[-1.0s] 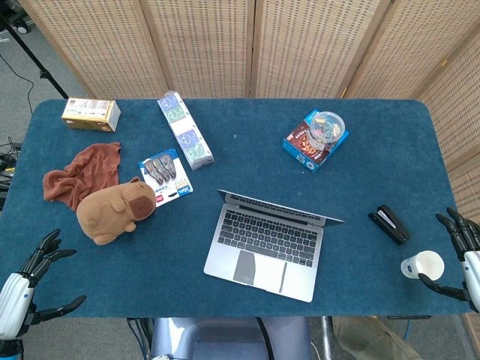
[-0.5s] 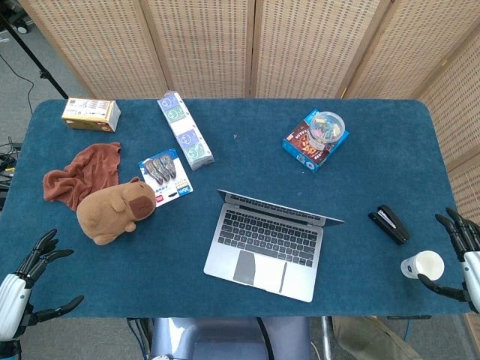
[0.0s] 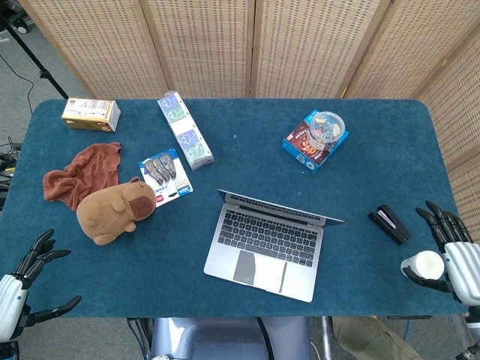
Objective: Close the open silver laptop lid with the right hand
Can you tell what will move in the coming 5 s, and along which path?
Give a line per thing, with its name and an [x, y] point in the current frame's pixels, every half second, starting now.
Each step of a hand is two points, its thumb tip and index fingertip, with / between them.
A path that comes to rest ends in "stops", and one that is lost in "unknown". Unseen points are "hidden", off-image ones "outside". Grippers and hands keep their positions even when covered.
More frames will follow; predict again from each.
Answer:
left robot hand: [81, 298]/[71, 252] [73, 300]/[59, 254] [68, 303]/[53, 257] [65, 314]/[50, 267] [64, 319]/[50, 272] [64, 320]/[50, 273] [66, 321]/[53, 273] [66, 325]/[54, 277] [66, 328]/[54, 281] [66, 338]/[56, 289] [66, 351]/[60, 301]
right robot hand: [403, 269]/[416, 209] [365, 241]/[368, 184] [344, 241]/[343, 182] [330, 247]/[324, 190] [328, 254]/[316, 199] [317, 263]/[302, 207] [314, 272]/[301, 214] [317, 289]/[301, 231] [318, 296]/[300, 240] [317, 309]/[297, 254] [317, 326]/[294, 271]

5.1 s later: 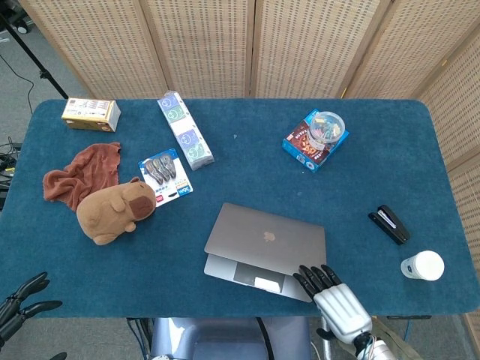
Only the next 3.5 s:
left robot hand: [66, 354]/[61, 303] [68, 358]/[65, 308] [71, 358]/[68, 311] [76, 358]/[72, 310] [79, 358]/[76, 310] [77, 354]/[76, 303] [71, 340]/[73, 288] [79, 317]/[74, 268]
right robot hand: [317, 330]/[294, 274] [313, 339]/[289, 285] [311, 345]/[286, 291] [307, 352]/[283, 298] [302, 354]/[278, 302] [306, 341]/[283, 288] [319, 311]/[300, 256] [373, 295]/[373, 235]

